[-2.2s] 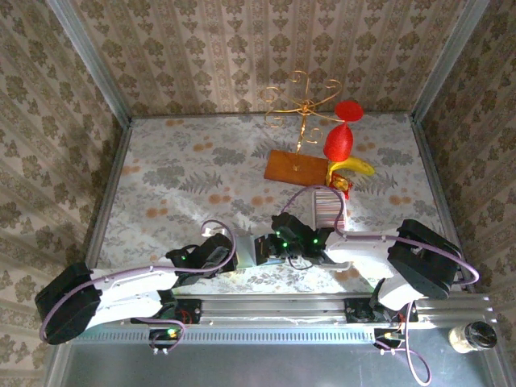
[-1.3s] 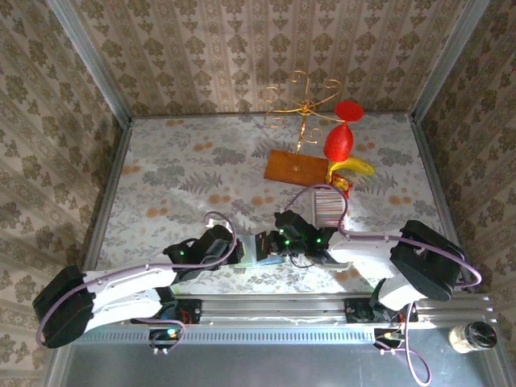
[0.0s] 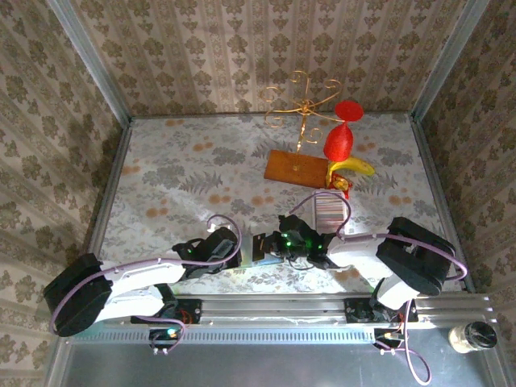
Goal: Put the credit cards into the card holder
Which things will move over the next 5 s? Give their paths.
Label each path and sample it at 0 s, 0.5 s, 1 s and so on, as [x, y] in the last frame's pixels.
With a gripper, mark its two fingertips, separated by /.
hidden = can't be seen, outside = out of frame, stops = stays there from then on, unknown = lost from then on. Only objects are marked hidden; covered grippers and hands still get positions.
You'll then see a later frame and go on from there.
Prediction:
robot's right gripper: [263, 247]/[263, 247] [262, 246]/[262, 246] [260, 250]/[260, 250] [257, 250]/[260, 251] [260, 252]/[263, 253] [255, 251]/[261, 252] [257, 252]/[266, 252] [253, 253]/[261, 253] [256, 254]/[262, 254] [253, 253]/[262, 252] [274, 246]/[282, 246]

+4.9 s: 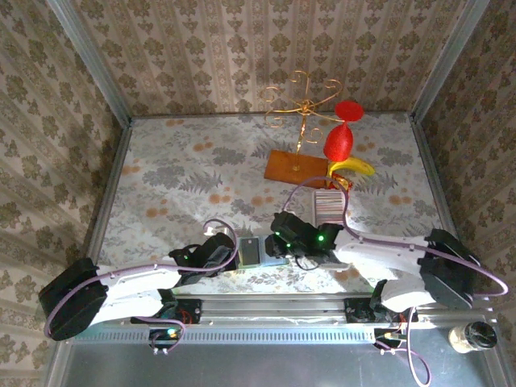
robot's left gripper: [237, 255]/[237, 255] [237, 255]/[237, 255] [236, 255]/[236, 255] [236, 255]/[237, 255] [237, 255]/[237, 255] [237, 255]/[237, 255] [237, 255]/[237, 255] [231, 256]/[231, 256] [224, 249]/[225, 248] [219, 253]/[223, 252] [228, 246]/[231, 246]
robot's right gripper: [269, 246]/[278, 246] [278, 250]/[287, 249] [276, 253]/[285, 253] [273, 256]/[282, 255] [266, 256]/[277, 256] [256, 252]/[264, 253] [249, 251]/[257, 252] [245, 251]/[252, 252] [227, 246]/[235, 247] [255, 217]/[266, 207] [327, 252]/[322, 225]

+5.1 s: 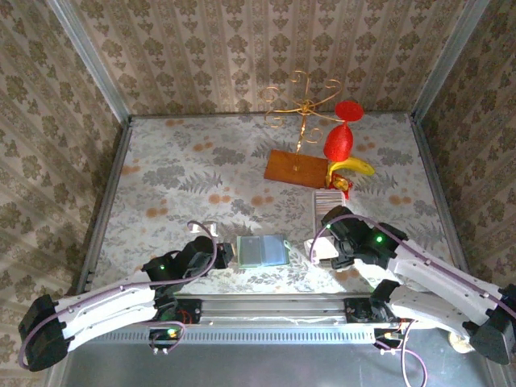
black credit card: hidden hidden hidden hidden hidden hidden hidden [282, 239] [271, 242] [266, 244] [264, 245]
robot's left gripper: [228, 246]/[231, 246] [229, 246]/[232, 246] [230, 246]/[233, 246] [231, 246]/[232, 246] [232, 246]/[232, 246] [232, 247]/[233, 247] [233, 246]/[233, 246] [247, 249]/[247, 249] [244, 253]/[244, 253] stops
robot's right gripper: [331, 255]/[325, 228] [332, 253]/[324, 226] [332, 250]/[328, 235] [332, 246]/[330, 239] [332, 243]/[331, 238] [334, 242]/[334, 242] [317, 223]/[317, 223] [283, 239]/[283, 239] [275, 243]/[275, 243] [268, 242]/[268, 242] [268, 244]/[268, 244]

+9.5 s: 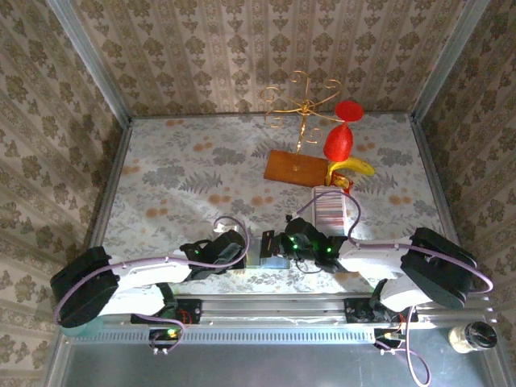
black credit card: [267, 244] [266, 246] [266, 248] [264, 250] [261, 251] [258, 251] [256, 252] stops
robot's right gripper: [271, 246]/[271, 246] [271, 247]/[271, 247] [270, 250]/[270, 250] [268, 253]/[268, 253] [262, 252]/[265, 253] [267, 256]/[269, 257] [261, 255]/[262, 255] [260, 254]/[266, 255] [272, 257]/[280, 258] [272, 259]/[281, 260] [268, 257]/[276, 258]

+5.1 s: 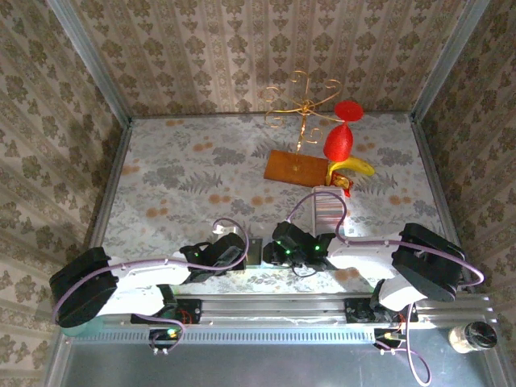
robot's left gripper: [243, 254]/[243, 254] [243, 254]/[243, 254] [243, 254]/[243, 254] [242, 255]/[242, 255] [236, 255]/[236, 255] [234, 253]/[234, 253] [236, 251]/[236, 251] [238, 247]/[239, 247] [239, 244]/[239, 244] [238, 243]/[238, 243] [236, 242]/[236, 242]
robot's right gripper: [266, 256]/[275, 257] [266, 253]/[274, 255] [273, 253]/[273, 253] [264, 252]/[269, 253] [251, 249]/[262, 251] [251, 247]/[263, 248] [278, 229]/[287, 215] [327, 244]/[327, 225] [331, 256]/[328, 235] [325, 253]/[322, 232] [326, 244]/[323, 222]

